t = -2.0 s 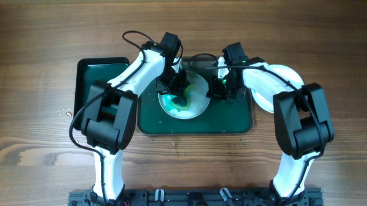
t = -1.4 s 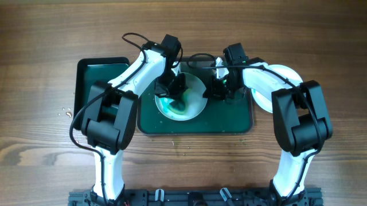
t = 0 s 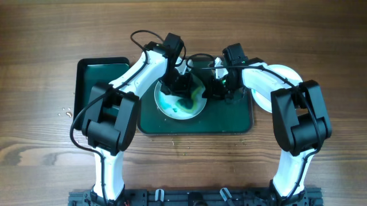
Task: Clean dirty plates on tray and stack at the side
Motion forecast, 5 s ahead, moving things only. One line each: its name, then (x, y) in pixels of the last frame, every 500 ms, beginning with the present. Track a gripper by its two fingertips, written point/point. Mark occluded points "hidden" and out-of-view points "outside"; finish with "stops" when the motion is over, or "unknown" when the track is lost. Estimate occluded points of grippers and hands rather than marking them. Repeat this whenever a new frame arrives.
white plate: (181, 96) (186, 97) (192, 97) (208, 87) (221, 75) (223, 67) (208, 79) (189, 91) (188, 93) (186, 90) (189, 85)
green and yellow sponge: (189, 100) (173, 88) (157, 75) (158, 75) (158, 75) (158, 75) (158, 75) (159, 74) (159, 74) (159, 74) (170, 82)
robot's left gripper: (190, 97)/(190, 97) (165, 89)/(165, 89) (158, 68)/(158, 68) (159, 69)/(159, 69) (159, 69)/(160, 69) (159, 69)/(160, 69) (160, 69)/(160, 69) (160, 69)/(160, 69) (160, 68)/(160, 68) (160, 68)/(160, 68) (171, 77)/(172, 77)
robot's right gripper: (203, 97)/(204, 97) (204, 97)/(204, 97) (217, 96)/(217, 96) (238, 82)/(238, 82) (245, 73)/(246, 73) (244, 67)/(244, 67) (237, 79)/(237, 80) (210, 93)/(218, 96) (209, 80)/(219, 79) (210, 88)/(210, 88) (213, 92)/(213, 92)

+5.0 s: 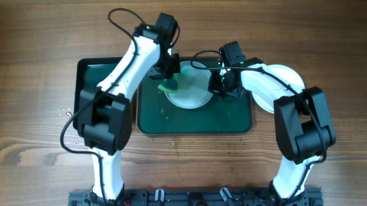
white plate: (189, 85) (189, 86) (190, 85) (189, 85) (189, 85) (189, 86) (189, 89) (204, 86) (224, 69) (235, 58) (224, 73)
green and yellow sponge: (170, 82) (180, 87) (187, 83) (181, 83) (186, 83) (182, 86) (166, 75) (156, 68) stops
robot's left gripper: (171, 77)/(172, 77) (181, 83)/(182, 83) (195, 80)/(195, 80) (170, 83)/(170, 83) (187, 82)/(188, 82) (177, 83)/(177, 83) (168, 76)/(168, 76) (156, 66)/(156, 66) stops
robot's right gripper: (213, 92)/(213, 92) (213, 92)/(213, 92) (213, 91)/(213, 91) (213, 91)/(213, 91) (213, 91)/(213, 91) (213, 91)/(213, 91) (212, 92)/(212, 92) (231, 84)/(231, 84) (247, 70)/(247, 70) (251, 62)/(252, 62) (253, 71)/(253, 71)

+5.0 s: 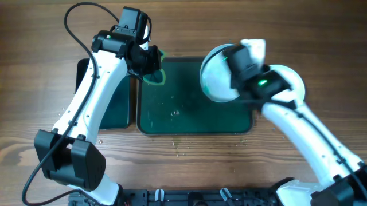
white plate: (224, 73) (243, 79) (262, 84) (277, 88) stops
green and yellow sponge: (155, 69) (155, 69) (155, 69) (150, 71) (127, 81) (112, 92) (114, 99) stops
robot's left gripper: (154, 67)/(154, 67) (154, 67)/(154, 67) (154, 67)/(154, 67) (152, 67)/(152, 67) (118, 74)/(118, 74) (111, 94)/(115, 93) (92, 83)/(121, 78) (84, 72)/(115, 65) stops
robot's right gripper: (253, 71)/(253, 71) (312, 87)/(312, 87) (304, 95)/(305, 97) (294, 91)/(306, 99) (279, 79)/(293, 87) (261, 77)/(276, 82) (263, 78)/(280, 83) (275, 98)/(309, 99) (278, 109)/(313, 108) (269, 96)/(306, 85) (254, 109)/(287, 96)

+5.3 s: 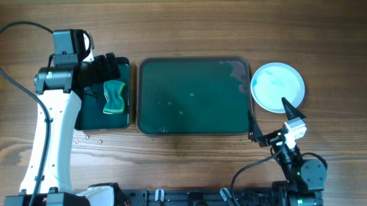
robot's left gripper: (85, 72)/(115, 65) (85, 72)/(115, 65) (85, 72)/(115, 65) (87, 68)/(119, 63) (66, 72)/(106, 67) (58, 88)/(99, 82) (83, 95)/(117, 95) (96, 107)/(126, 107) (93, 111)/(123, 108) stops

